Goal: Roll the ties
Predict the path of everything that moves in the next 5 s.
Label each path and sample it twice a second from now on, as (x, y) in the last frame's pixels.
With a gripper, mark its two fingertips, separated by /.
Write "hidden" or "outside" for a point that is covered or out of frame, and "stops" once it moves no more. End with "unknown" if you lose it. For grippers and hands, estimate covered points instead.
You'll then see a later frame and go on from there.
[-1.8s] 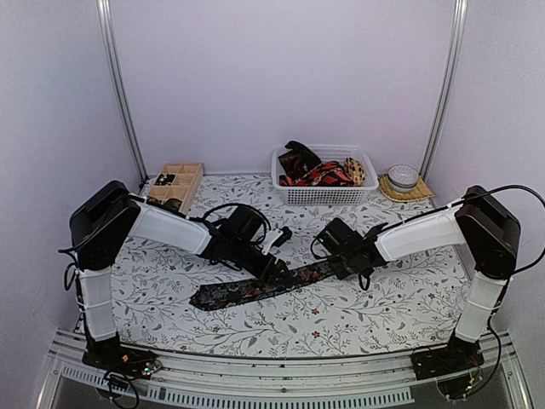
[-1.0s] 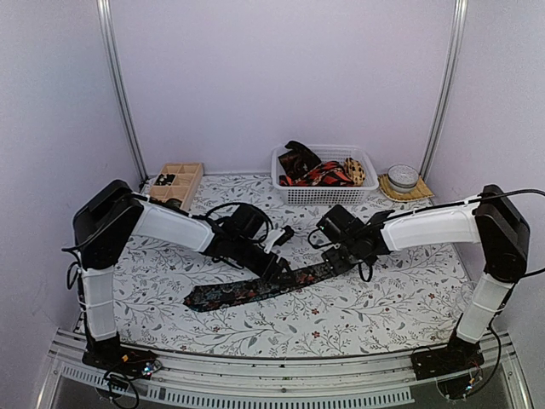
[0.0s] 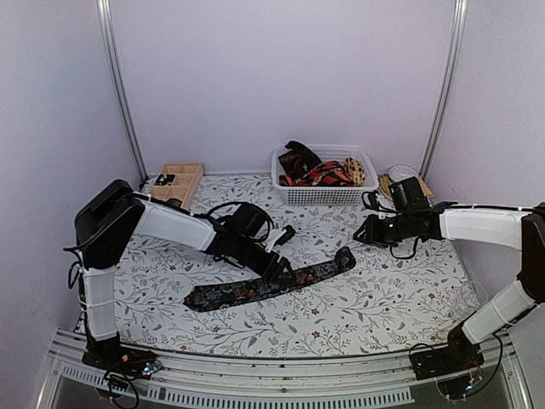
robot's left gripper: (279, 271)/(294, 279) (280, 271)/(294, 279) (281, 271)/(295, 278) (288, 255)/(310, 267) (308, 259)/(324, 277) (319, 263)/(334, 282) (326, 264)/(335, 277) stops
robot's right gripper: (354, 237)/(359, 238) (346, 247)/(350, 248) (333, 261)/(337, 262) (329, 263)/(334, 265) (329, 263)/(334, 265) (328, 263)/(334, 265) (328, 263)/(334, 265) (338, 248)/(348, 253) (346, 250)/(359, 255) (337, 262)/(348, 267) (335, 265)/(341, 267)

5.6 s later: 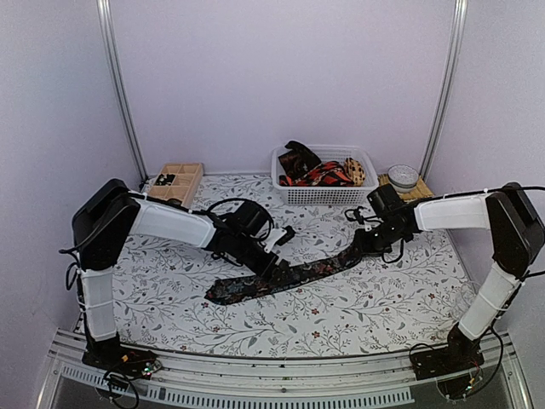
robot's left gripper: (274, 270)/(292, 281) (271, 273)/(287, 283) (272, 276)/(286, 284) (272, 277)/(286, 284) (272, 277)/(286, 285) (275, 271)/(293, 279) (295, 244)/(315, 253) (305, 245)/(325, 255) (307, 247)/(325, 258) stops
robot's right gripper: (350, 254)/(357, 254) (350, 247)/(359, 244) (346, 251)/(355, 246) (331, 259)/(343, 251) (318, 268)/(337, 256) (316, 254)/(337, 244) (341, 222)/(360, 223) (336, 233)/(352, 240) (333, 241)/(347, 249) (332, 244)/(344, 251) (331, 249)/(341, 255)

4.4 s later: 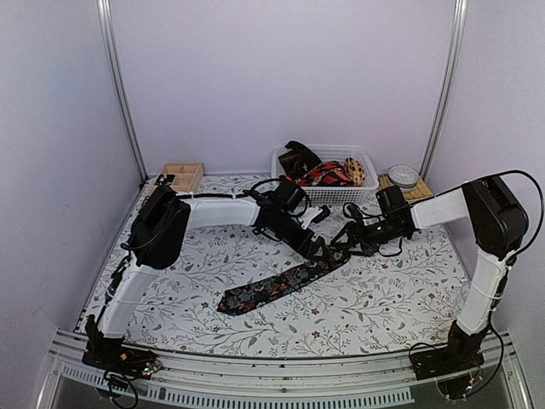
dark floral tie: (283, 283) (283, 283) (281, 284) (279, 284) (278, 284) (280, 281) (280, 280) (281, 283) (279, 286) (276, 289) (274, 290)
robot's left gripper: (309, 247)/(327, 259) (307, 246)/(326, 261) (306, 246)/(325, 260) (304, 247)/(323, 260) (278, 261)/(298, 274) (272, 270)/(289, 280) (274, 274)/(288, 282) stops
robot's right gripper: (332, 244)/(344, 251) (331, 249)/(342, 255) (329, 252)/(337, 256) (329, 254)/(336, 257) (328, 254)/(337, 253) (328, 252)/(339, 247) (320, 250)/(332, 241) (324, 249)/(335, 240) (322, 256)/(335, 245) (315, 266)/(333, 249) (310, 265)/(331, 246)

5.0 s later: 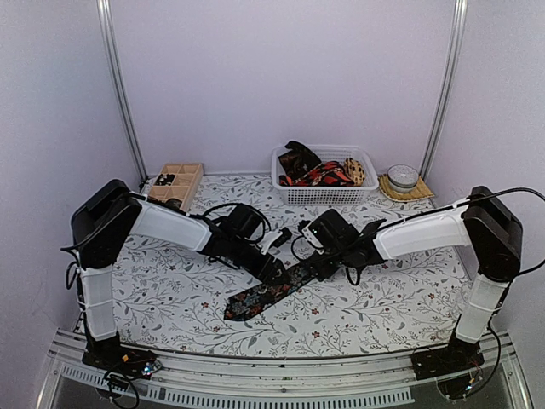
robot's left gripper: (276, 276)/(288, 283) (277, 276)/(289, 283) (285, 256)/(307, 266) (303, 236)/(324, 243) (305, 243)/(326, 250) (298, 251)/(315, 259) (298, 257)/(310, 263) (297, 258)/(309, 265) (297, 258)/(308, 265) (283, 266)/(297, 273) (271, 277)/(282, 283)
robot's right gripper: (310, 266)/(332, 247) (305, 258)/(327, 242) (326, 218)/(346, 217) (336, 233)/(355, 238) (338, 235)/(357, 242) (333, 243)/(350, 250) (323, 246)/(336, 254) (313, 251)/(323, 258) (312, 261)/(320, 264) (313, 260)/(322, 260) (311, 258)/(322, 254)

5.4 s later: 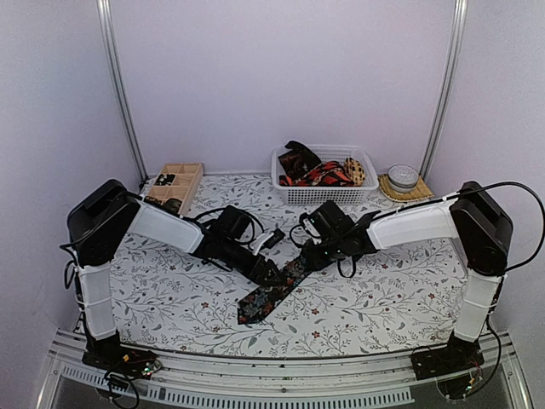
robot's left gripper: (273, 279)/(283, 285) (274, 280)/(284, 284) (276, 280)/(285, 285) (276, 279)/(286, 284) (266, 270)/(285, 280) (268, 261)/(289, 271) (277, 251)/(298, 261) (283, 249)/(303, 259) (281, 254)/(301, 264) (281, 257)/(296, 267) (282, 260)/(296, 268)
robot's right gripper: (308, 260)/(321, 252) (305, 270)/(323, 257) (295, 264)/(315, 251) (289, 268)/(308, 256) (285, 266)/(303, 258) (304, 215)/(323, 216) (327, 219)/(349, 227) (344, 210)/(368, 222) (327, 221)/(345, 234) (310, 239)/(327, 249) (301, 257)/(315, 265)

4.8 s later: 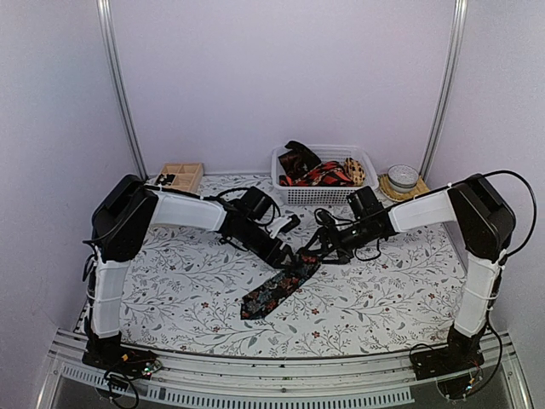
dark floral tie: (282, 285) (278, 288) (277, 293) (278, 298) (280, 299) stops
robot's left gripper: (281, 259)/(295, 267) (283, 264)/(295, 271) (286, 273)/(295, 279) (287, 277)/(293, 280) (286, 278)/(292, 281) (284, 275)/(293, 279) (284, 279)/(291, 281) stops
robot's right gripper: (303, 253)/(318, 261) (300, 263)/(312, 268) (299, 267)/(308, 269) (300, 268)/(307, 270) (297, 264)/(317, 268) (307, 276)/(328, 281) (298, 275)/(315, 282) (291, 276)/(307, 284) (298, 282)/(319, 286) (291, 287)/(308, 290) (285, 284)/(302, 287)

